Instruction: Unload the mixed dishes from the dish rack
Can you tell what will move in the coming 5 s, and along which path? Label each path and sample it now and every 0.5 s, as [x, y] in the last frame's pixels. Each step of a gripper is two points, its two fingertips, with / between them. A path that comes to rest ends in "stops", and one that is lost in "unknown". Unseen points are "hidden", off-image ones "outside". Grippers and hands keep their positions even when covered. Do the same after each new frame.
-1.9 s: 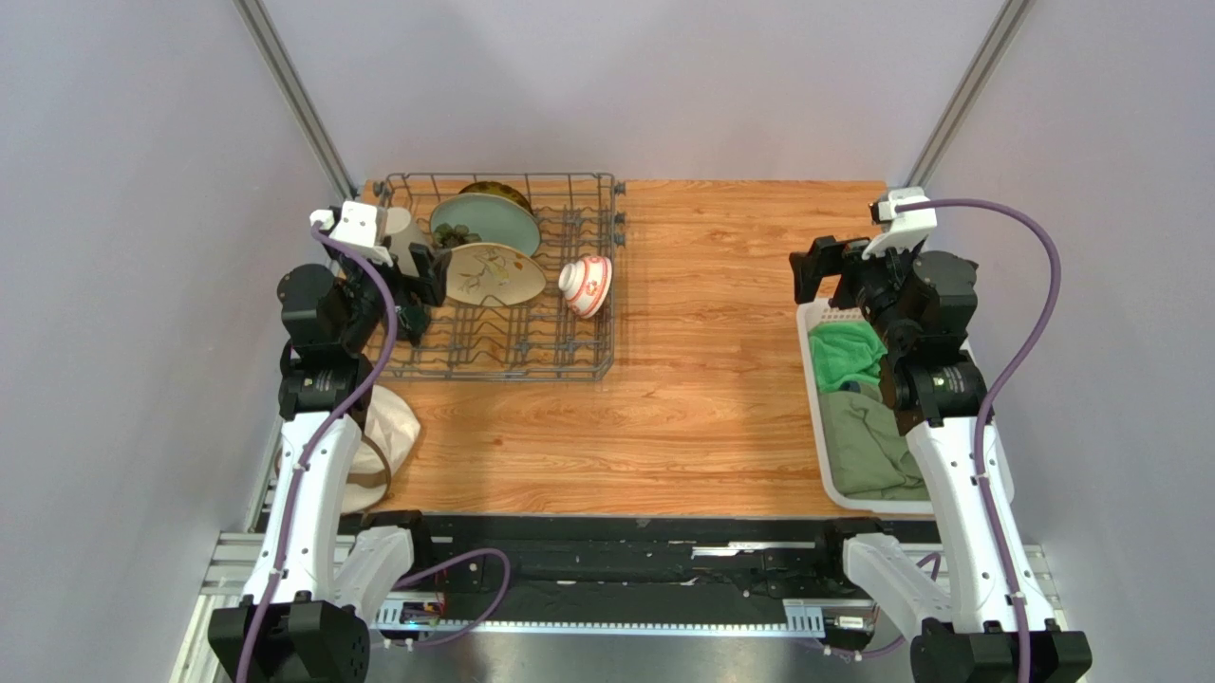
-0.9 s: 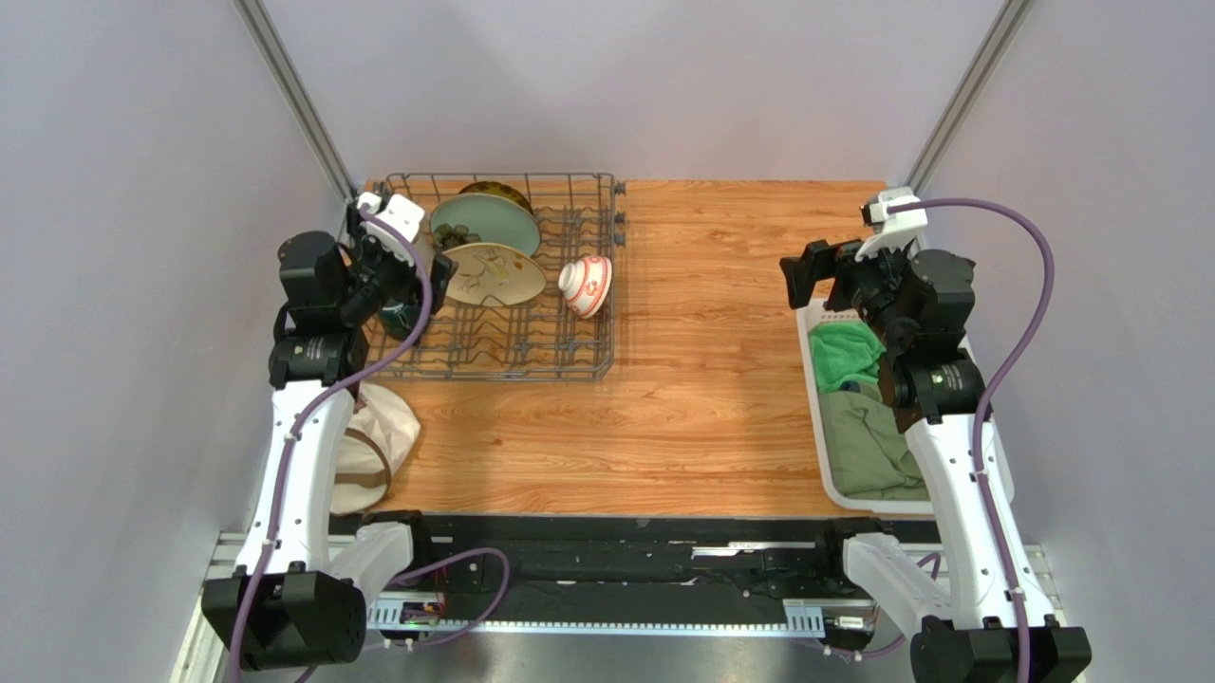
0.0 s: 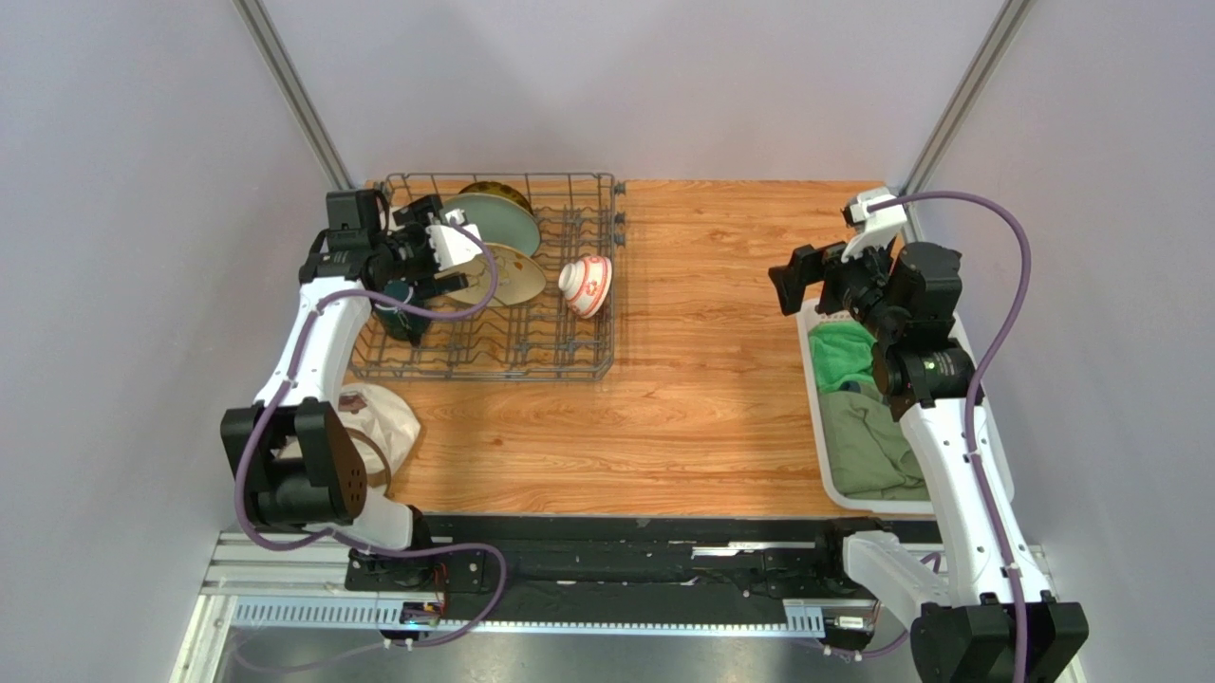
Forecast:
cream plate with bird pattern: [492, 273] [490, 275] [489, 276] [488, 276] [488, 271] [488, 248] [529, 292] [555, 309] [565, 325] [568, 332] [602, 317]
robot's left gripper: [441, 223]/[457, 272] [454, 223]/[462, 263] [470, 241]/[472, 264] [472, 253]/[473, 260] [471, 246]/[472, 253] [459, 225]/[463, 233] [496, 272]/[500, 279] [526, 287]/[529, 294] [536, 304]/[540, 310] [538, 311]/[541, 318] [525, 270]/[545, 312]
robot's right gripper: [771, 270]/[828, 253] [769, 272]/[824, 254] [768, 273]/[823, 255] [768, 273]/[824, 255] [768, 273]/[824, 254] [763, 276]/[817, 253] [689, 316]/[721, 279] [632, 320]/[653, 280] [599, 320]/[615, 284] [592, 311]/[594, 304] [621, 312]/[624, 306]

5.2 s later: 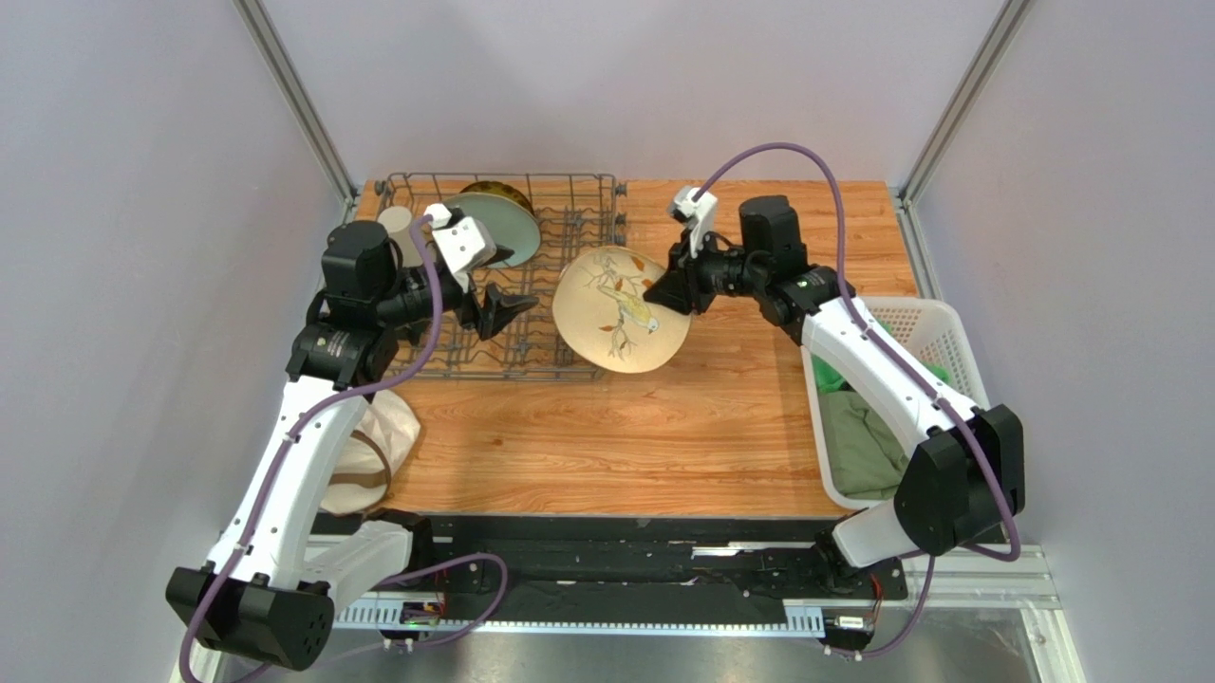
cream plate with bird pattern: [621, 309] [680, 241] [719, 215] [725, 226] [718, 237] [718, 242] [720, 245] [722, 248] stops
robot's left gripper: [516, 254]/[539, 299] [512, 264]/[538, 304] [516, 266]/[541, 304] [519, 271]/[544, 307] [520, 271]/[544, 307] [520, 272]/[545, 308] [521, 273]/[545, 309] [521, 277]/[545, 313] [513, 279]/[538, 315] [495, 258]/[521, 297] [476, 220]/[501, 266]
robot's right gripper: [646, 293]/[650, 288] [704, 237]/[709, 236] [743, 216]/[747, 218] [751, 226]/[754, 228] [744, 238]/[747, 241] [745, 244]/[748, 247] [745, 244]/[750, 249] [748, 246]/[759, 255] [750, 256]/[764, 265] [757, 255]/[774, 264] [767, 248]/[787, 255]

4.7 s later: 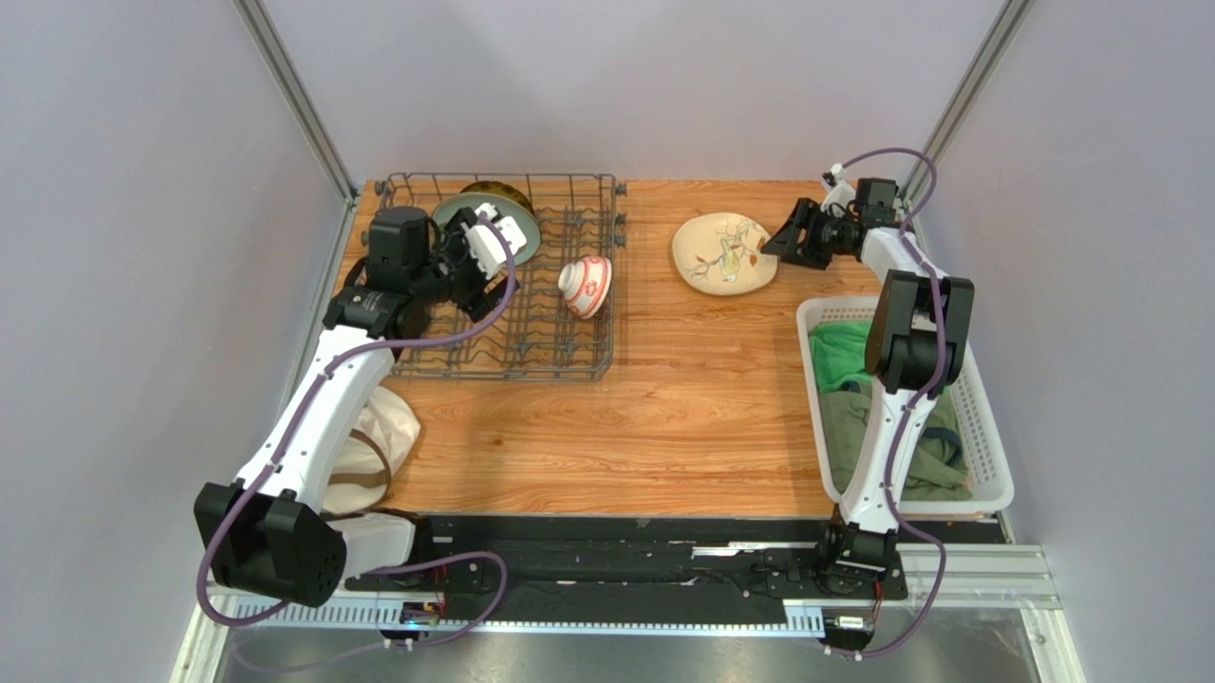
robot's left gripper: [485, 247]/[512, 288] [479, 212]/[496, 261] [491, 191]/[500, 243] [496, 188]/[498, 238] [493, 188]/[492, 229] [490, 197]/[487, 220] [488, 198]/[485, 217] [487, 196]/[484, 211] [486, 200]/[484, 208] [482, 205]/[481, 211] [477, 209]/[477, 213]
robot's right gripper: [764, 249]/[782, 258] [776, 241]/[798, 245] [784, 254]/[827, 247] [789, 272]/[836, 257] [785, 285]/[832, 271] [784, 290]/[830, 277] [783, 294]/[828, 281] stops

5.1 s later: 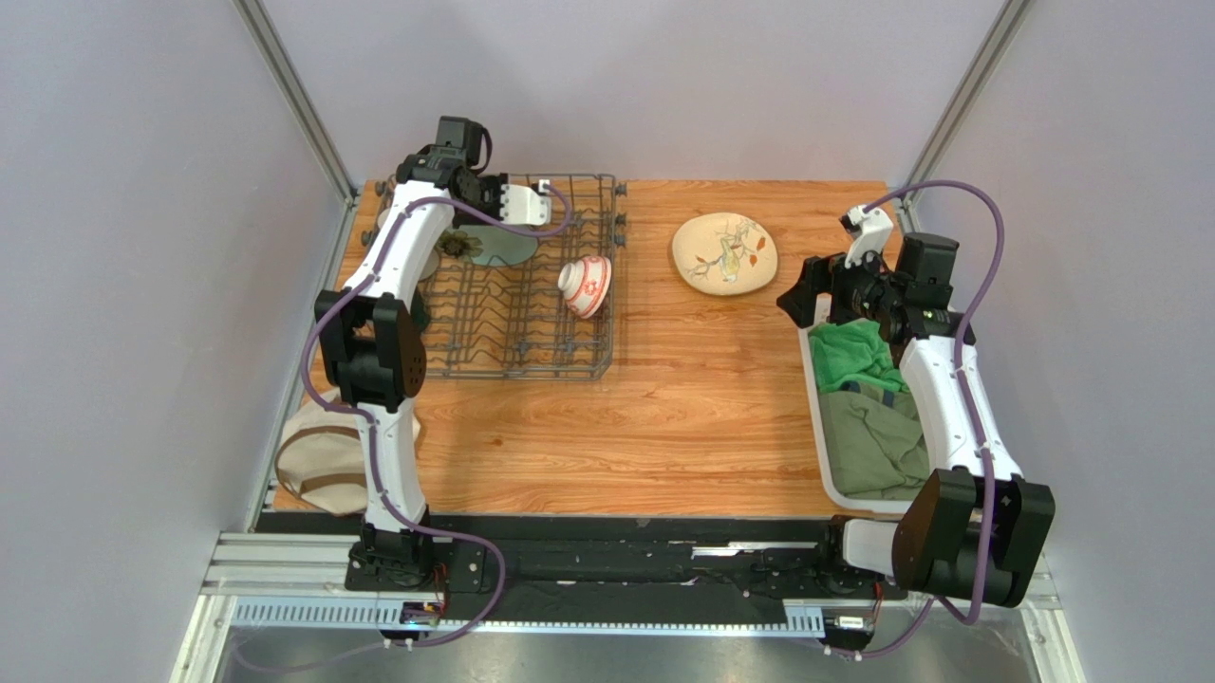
pale green plate with flower: [486, 241] [484, 239] [482, 230] [491, 211] [532, 280] [559, 322] [565, 341] [573, 347] [607, 313] [672, 238] [719, 206]
robot's left gripper: [477, 209]/[477, 213] [473, 208]/[473, 211] [469, 196]/[470, 199] [469, 182]/[470, 185] [499, 249]/[500, 252] [524, 294]/[525, 296] [530, 315]/[531, 318] [530, 318]/[534, 326] [513, 286]/[528, 319] [509, 301]/[526, 333] [507, 303]/[525, 334]
robot's right gripper: [779, 300]/[822, 287] [778, 300]/[821, 287] [777, 303]/[819, 290] [767, 304]/[808, 290] [687, 307]/[719, 268] [623, 345]/[644, 296] [601, 345]/[617, 303] [602, 336]/[603, 333] [633, 321]/[635, 317] [705, 226]/[708, 225] [744, 217]/[746, 219]

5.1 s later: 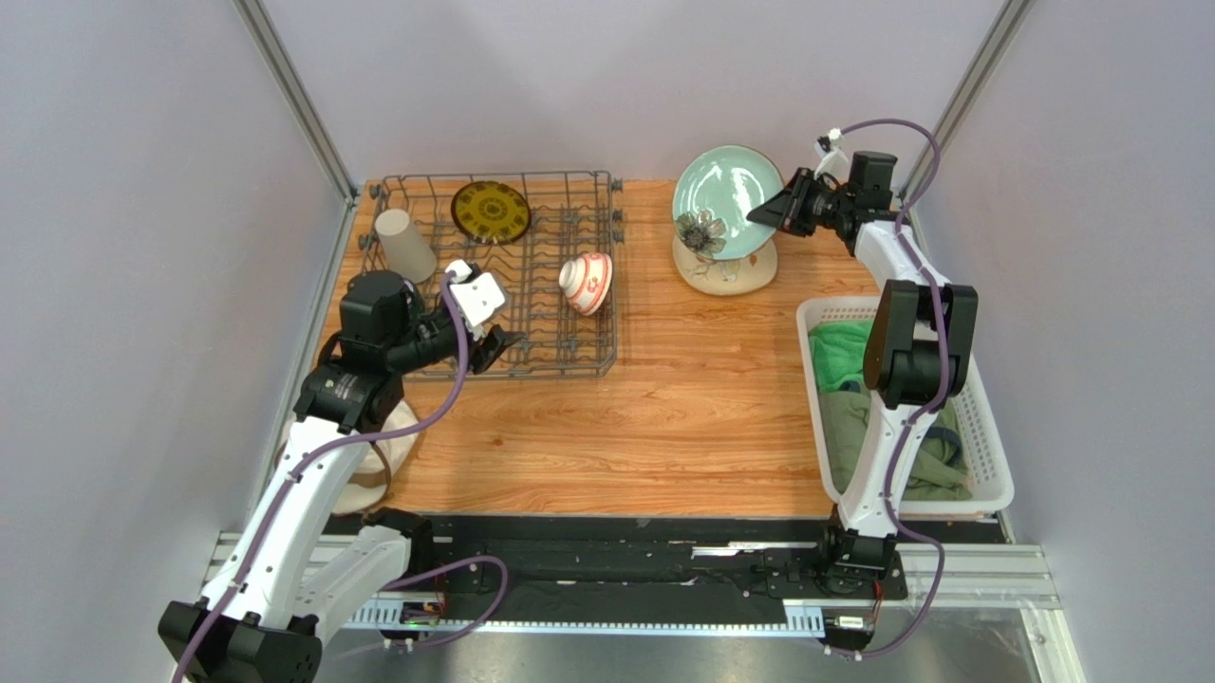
pale green plate with flower: [729, 203] [729, 222] [731, 233] [733, 237] [733, 242] [733, 243] stops
robot's left gripper: [507, 303]/[525, 334] [511, 305]/[528, 336] [512, 307]/[529, 337] [513, 314]/[529, 344] [513, 317]/[529, 348] [512, 318]/[528, 349] [512, 318]/[528, 349] [512, 320]/[527, 351] [509, 315]/[525, 345] [509, 276]/[526, 305] [507, 186]/[515, 219]
robot's right gripper: [750, 215]/[752, 216] [751, 231]/[753, 233] [752, 242]/[755, 243] [750, 245]/[761, 250] [753, 257]/[768, 263] [756, 260]/[772, 265] [760, 262]/[777, 267] [761, 265]/[779, 270] [757, 266]/[775, 269] [762, 254]/[782, 254] [763, 272]/[804, 266]

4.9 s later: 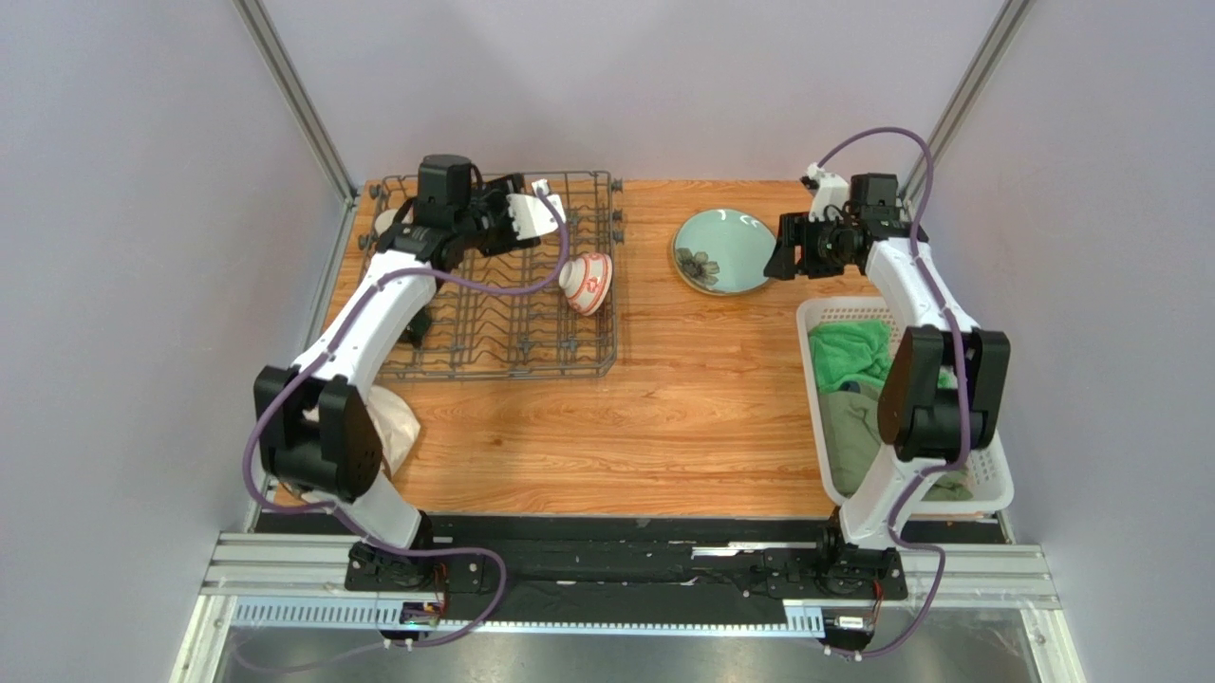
small yellow plate with dark rim: [492, 212] [492, 213] [492, 217] [492, 218] [491, 218] [488, 216] [485, 212] [480, 203] [499, 239] [546, 313] [554, 330]
robot's left gripper: [509, 194]/[519, 227] [496, 172]/[498, 217] [496, 165]/[491, 208] [496, 177]/[491, 206] [493, 184]/[493, 187] [490, 191]/[490, 192] [482, 186]/[482, 187] [465, 164]/[465, 164] [477, 208]/[477, 208] [517, 286]/[517, 286] [526, 307]/[526, 308]
robot's right gripper: [765, 272]/[796, 269] [771, 273]/[819, 258] [765, 288]/[811, 273] [763, 294]/[808, 280] [763, 297]/[807, 284] [763, 298]/[807, 284] [762, 299]/[805, 285] [753, 299]/[793, 285] [669, 300]/[700, 267] [602, 326]/[625, 283] [585, 330]/[592, 314]

